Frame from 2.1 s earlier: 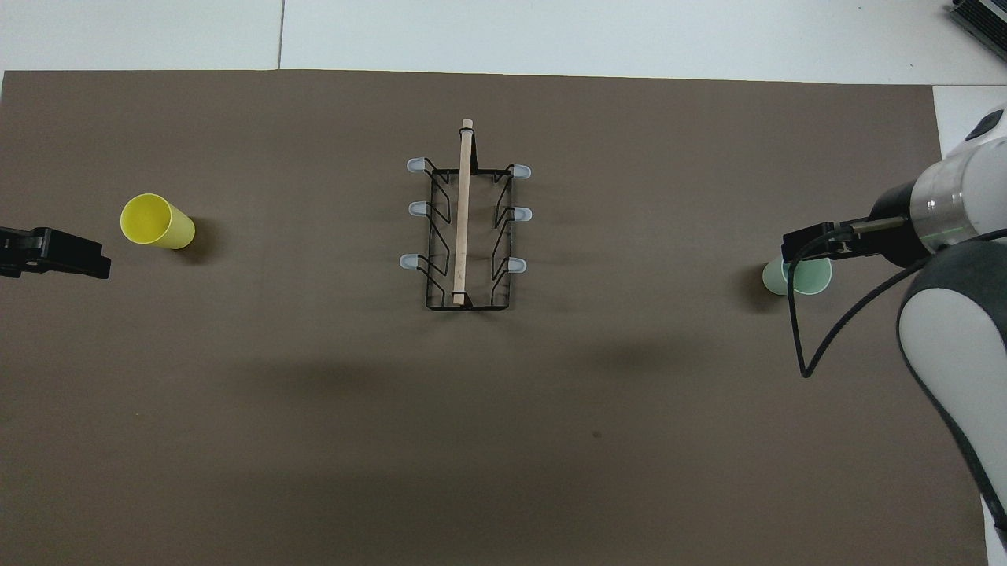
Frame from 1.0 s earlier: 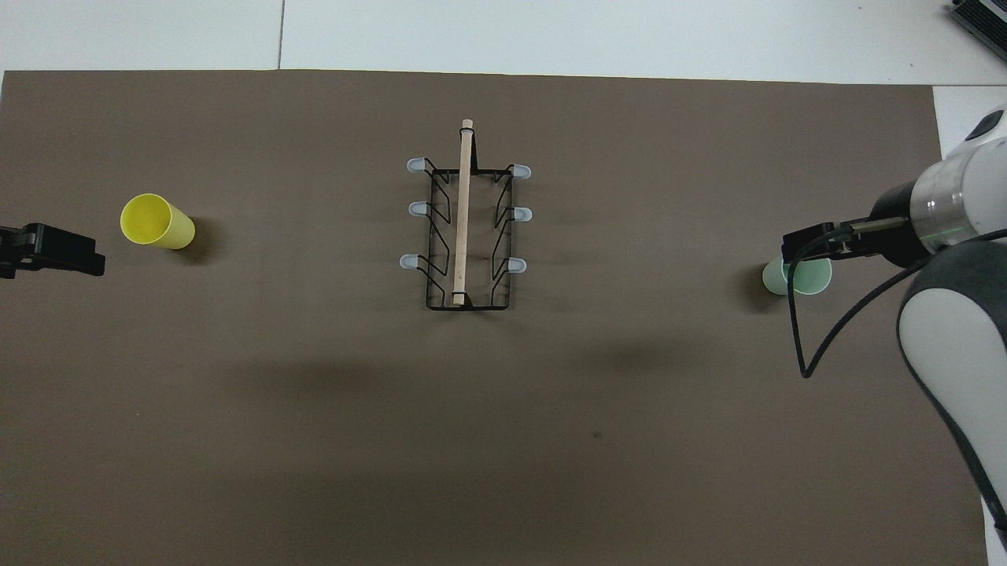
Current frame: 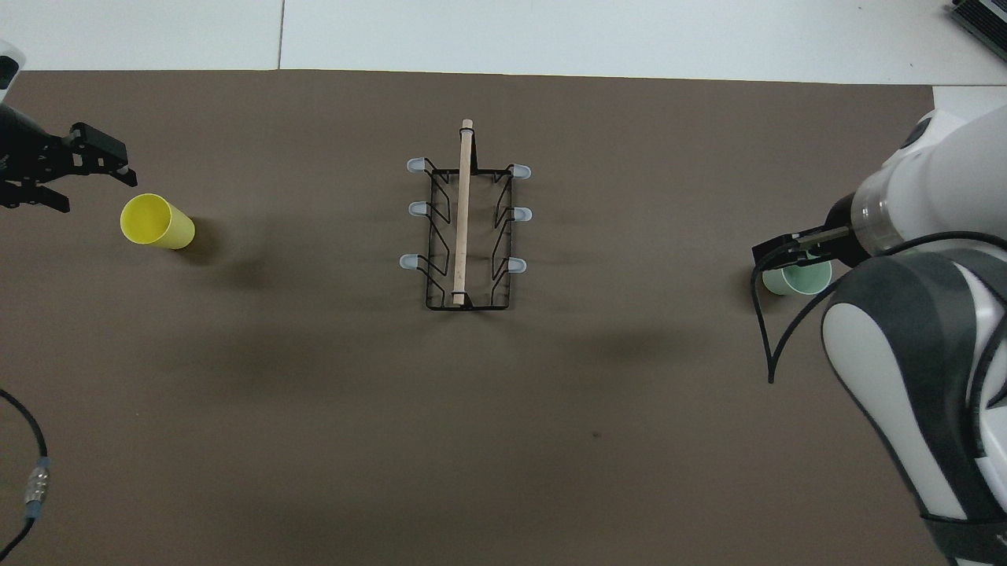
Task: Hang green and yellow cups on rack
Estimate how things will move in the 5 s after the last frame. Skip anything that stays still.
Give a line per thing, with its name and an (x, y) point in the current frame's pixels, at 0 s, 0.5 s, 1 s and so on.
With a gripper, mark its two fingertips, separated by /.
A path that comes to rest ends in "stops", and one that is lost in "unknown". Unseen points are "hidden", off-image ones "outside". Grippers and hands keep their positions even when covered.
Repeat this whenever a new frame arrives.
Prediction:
yellow cup: (157, 222) (157, 222) (157, 222) (157, 222) (157, 222) (157, 222) (166, 213) (173, 197) (153, 177) (127, 158) (142, 165)
robot's left gripper: (128, 180)/(64, 203) (139, 186)/(94, 226) (142, 167)/(125, 219) (123, 186)/(122, 240) (139, 201)/(154, 250) (153, 198)/(176, 243) (168, 192)/(192, 236) (180, 180)/(198, 215) (147, 145)/(162, 187) (125, 131)/(128, 180) (152, 135)/(138, 183)
robot's right gripper: (843, 248)/(768, 261) (828, 239)/(764, 270) (824, 225)/(788, 284) (781, 234)/(772, 295) (749, 233)/(748, 288) (761, 240)/(756, 294) (763, 249)/(768, 302) (773, 245)/(789, 296) (797, 242)/(812, 294) (800, 243)/(805, 296) (798, 244)/(801, 296)

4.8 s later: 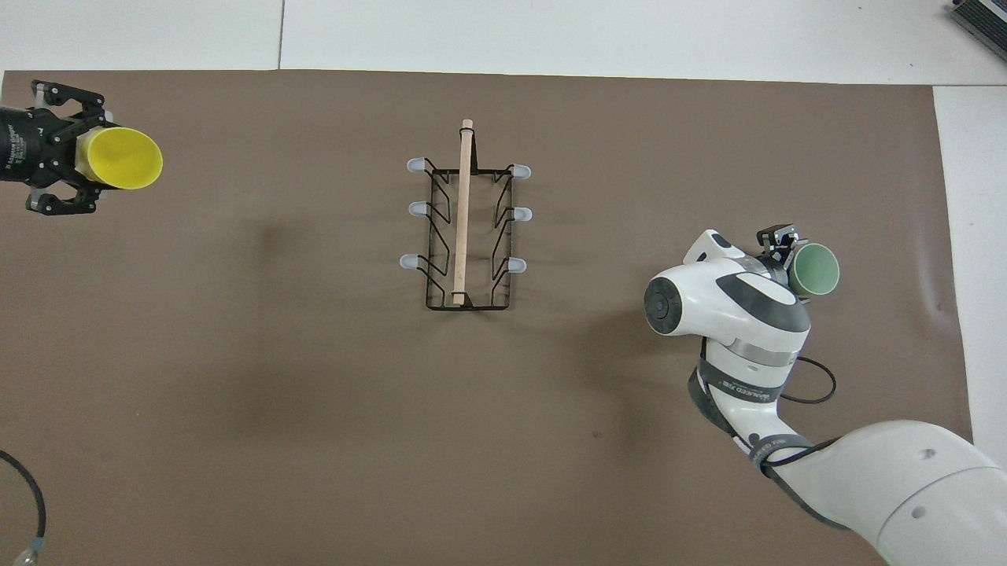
yellow cup: (120, 157) (182, 178) (265, 206) (319, 229) (337, 236) (357, 241) (385, 256) (409, 263) (419, 265) stops
pale green cup: (809, 270) (811, 277) (812, 281) hidden (695, 248) (685, 237) (671, 205) (671, 194) (653, 212) (582, 241) (531, 269)
robot's left gripper: (133, 133)/(125, 182) (184, 148)/(162, 194) (267, 177)/(241, 219) (329, 216)/(298, 254) (356, 214)/(321, 246) (377, 215)/(346, 247) (403, 224)/(372, 257) (421, 232)/(385, 268) (435, 232)/(388, 274) (406, 211)/(352, 247) (368, 202)/(308, 232)
robot's right gripper: (801, 242)/(803, 296) (803, 256)/(805, 296) (808, 258)/(802, 298) (787, 251)/(773, 292) (732, 237)/(707, 276) (696, 221)/(664, 258) (664, 197)/(638, 235) (676, 174)/(657, 218) (656, 198)/(641, 245) (576, 223)/(555, 268) (523, 250)/(497, 292)

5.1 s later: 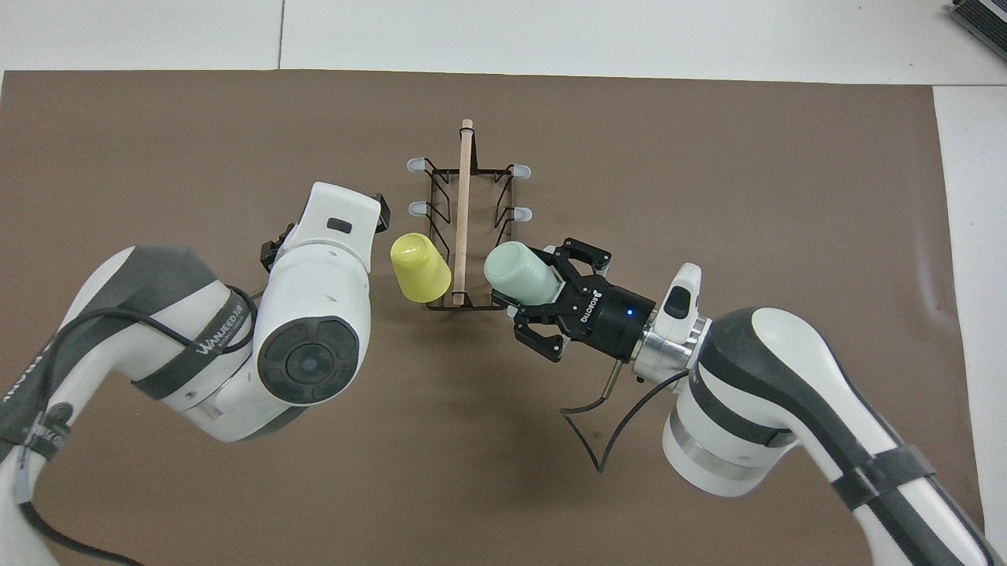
pale green cup: (522, 275) (515, 249) (498, 238) (493, 245) (499, 262) (514, 276) (515, 277) (506, 269) (504, 274) (505, 274) (513, 275)
robot's left gripper: (357, 200)/(296, 228) (303, 193)/(235, 215) (248, 214)/(176, 222) (170, 241)/(93, 235) (125, 247)/(45, 236) (96, 263)/(16, 256) (88, 265)/(7, 259) (93, 264)/(14, 260) (94, 264)/(15, 264) stops
robot's right gripper: (520, 252)/(495, 293) (515, 230)/(489, 269) (497, 220)/(468, 257) (498, 226)/(470, 262) (505, 241)/(479, 278) (522, 256)/(499, 293) (528, 251)/(498, 297) (526, 229)/(489, 280) (530, 220)/(494, 277) (600, 203)/(582, 268) (659, 222)/(658, 288)

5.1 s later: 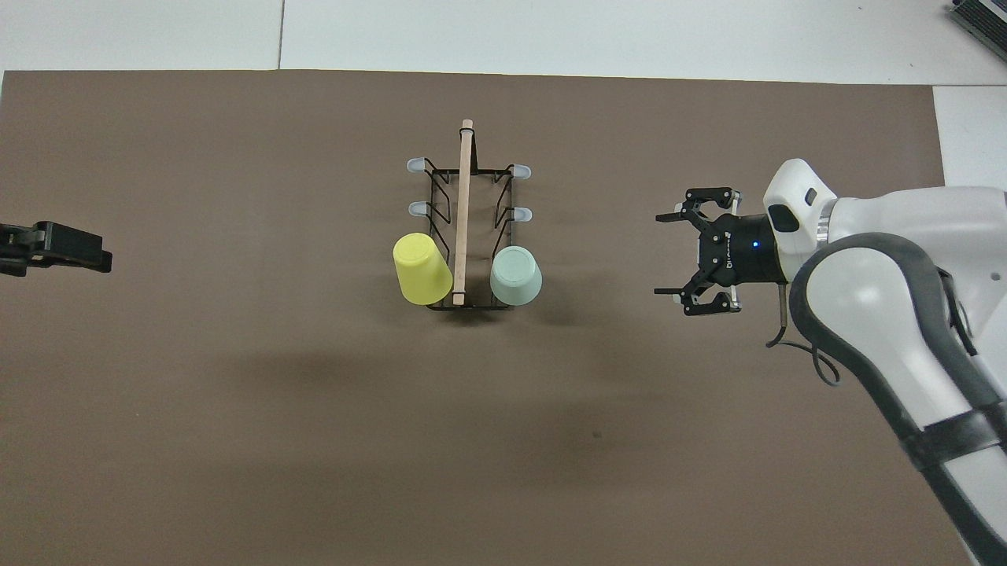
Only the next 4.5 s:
robot's right gripper: (667, 228)/(665, 293) (706, 263)/(694, 321) (743, 295)/(711, 342) (784, 307)/(736, 347) (803, 278)/(748, 310) (800, 283)/(732, 293) (810, 287)/(738, 283) (798, 284)/(725, 280) (817, 282)/(744, 274) (817, 281)/(745, 273)

